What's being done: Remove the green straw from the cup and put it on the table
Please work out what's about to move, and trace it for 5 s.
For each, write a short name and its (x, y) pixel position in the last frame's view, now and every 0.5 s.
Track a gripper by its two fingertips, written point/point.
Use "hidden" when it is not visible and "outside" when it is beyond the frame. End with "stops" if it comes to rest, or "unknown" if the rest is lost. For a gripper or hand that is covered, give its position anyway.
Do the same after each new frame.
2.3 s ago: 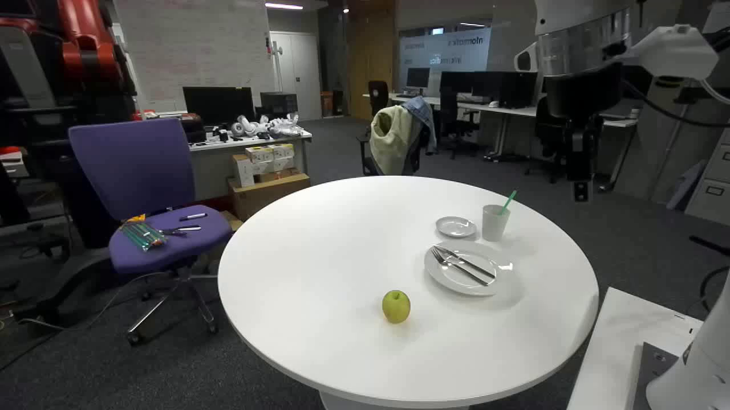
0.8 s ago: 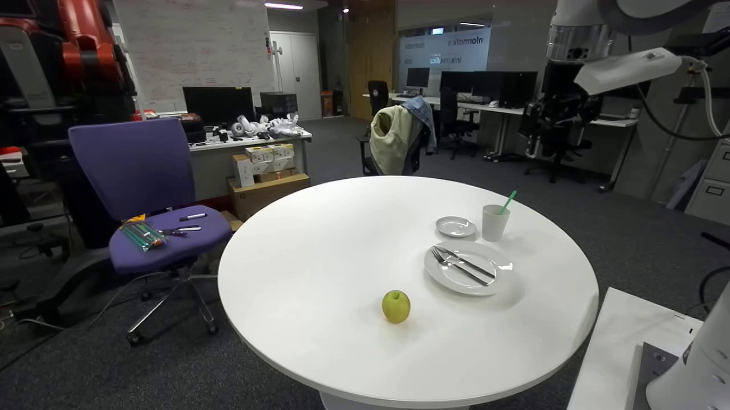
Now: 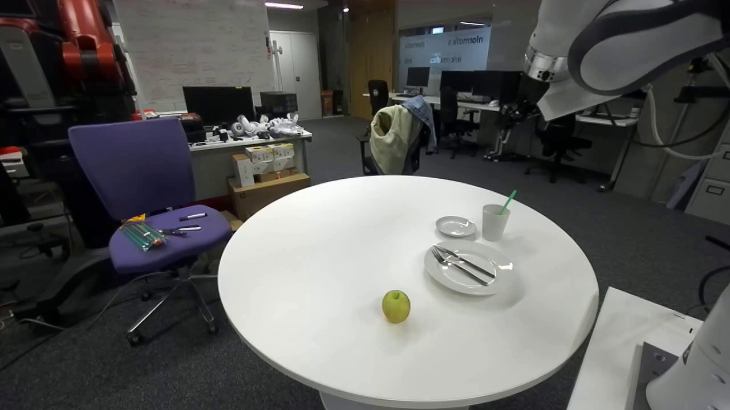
gripper: (539, 128)/(504, 140) (523, 137)/(488, 141) (531, 140)/(496, 142) (534, 151)/(499, 153) (533, 149)/(497, 150) (536, 143)/(501, 139) (562, 150)/(526, 145) (547, 178)/(515, 176) (511, 197)/(481, 195) (511, 213)/(489, 212) (518, 193)/(488, 193)

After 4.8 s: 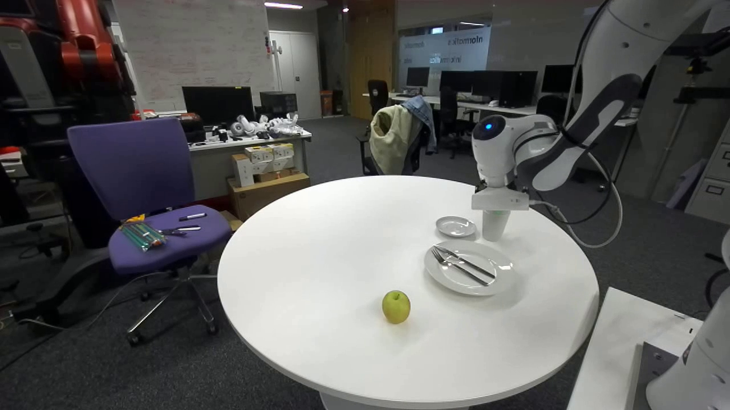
gripper: (517, 207)/(489, 207) (523, 178)/(492, 176) (520, 195)/(489, 191) (524, 198)/(493, 192) (528, 190)/(505, 186) (529, 190)/(505, 186) (530, 190)/(499, 186) (530, 191)/(498, 187) (527, 194)/(496, 190) (520, 196)/(500, 194) (510, 195)/(510, 195)

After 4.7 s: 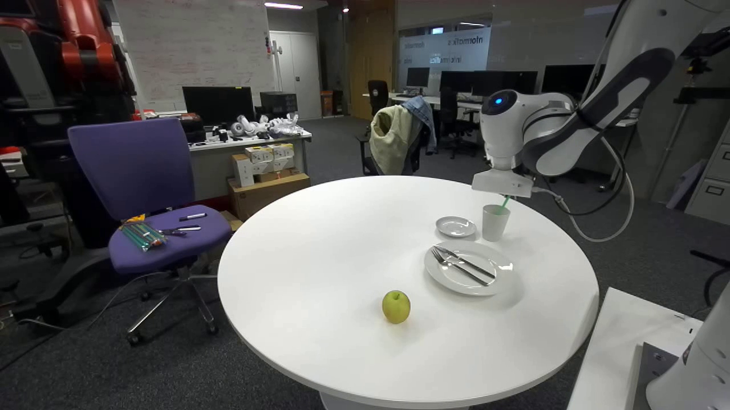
green straw: (500, 212) (501, 210) (494, 196) (483, 191) (465, 200) (456, 216) (468, 220) (505, 210) (546, 213) (577, 232) (571, 243)
gripper: (515, 196)/(505, 195) (508, 191)/(508, 191) (507, 172)/(507, 172) (496, 174)/(495, 174) (476, 184)/(476, 184) (471, 205)/(471, 206) (476, 209)/(476, 209) (504, 187)/(504, 187) (552, 186)/(552, 186) (578, 197)/(578, 197) (561, 207)/(561, 207)

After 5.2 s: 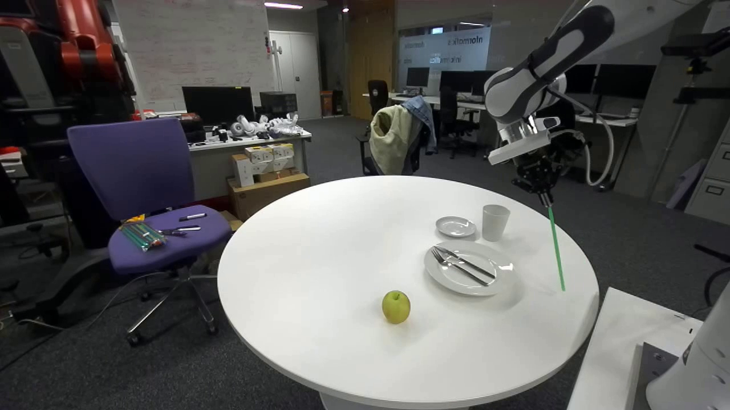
green straw: (555, 245) (523, 222) (514, 207) (516, 195) (517, 184) (516, 174) (506, 170) (495, 167) (481, 166) (461, 169) (442, 174)
gripper: (551, 206)/(551, 206) (526, 191)/(526, 191) (518, 181)/(517, 181) (522, 181)/(522, 181) (520, 180)/(520, 179) (515, 165)/(515, 165) (519, 134)/(519, 134) (508, 139)/(508, 139) (492, 138)/(491, 138) (475, 141)/(475, 141) (451, 158)/(450, 158)

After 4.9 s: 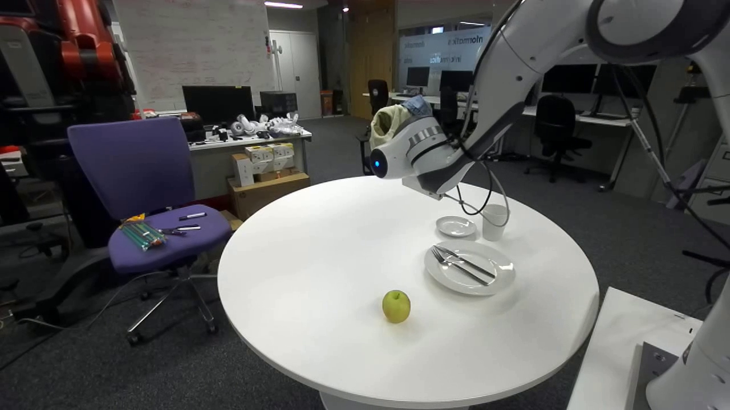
green straw: (446, 171) (430, 184) (414, 197) (419, 202) (423, 206) (427, 207) (428, 204) (430, 209) (431, 210) (434, 210) (438, 210)
gripper: (457, 153)/(457, 153) (437, 173)/(436, 173) (424, 187)/(424, 187) (416, 200)/(416, 200) (415, 204)/(415, 204) (417, 204)/(417, 204) (418, 201)/(418, 201) (421, 202)/(416, 201) (425, 203)/(412, 199) (430, 199)/(415, 194) (434, 198)/(417, 193)

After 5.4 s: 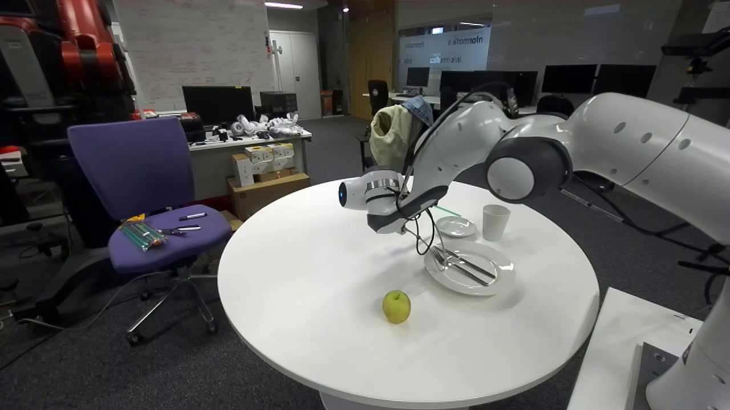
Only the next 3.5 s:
green straw: (441, 210) (440, 210) (423, 221) stops
gripper: (436, 201)/(419, 196) (435, 202)/(418, 192) (431, 203)/(414, 189) (417, 206)/(399, 193) (398, 193)/(379, 178) (403, 180)/(384, 160) (424, 203)/(404, 182) (424, 240)/(397, 222)

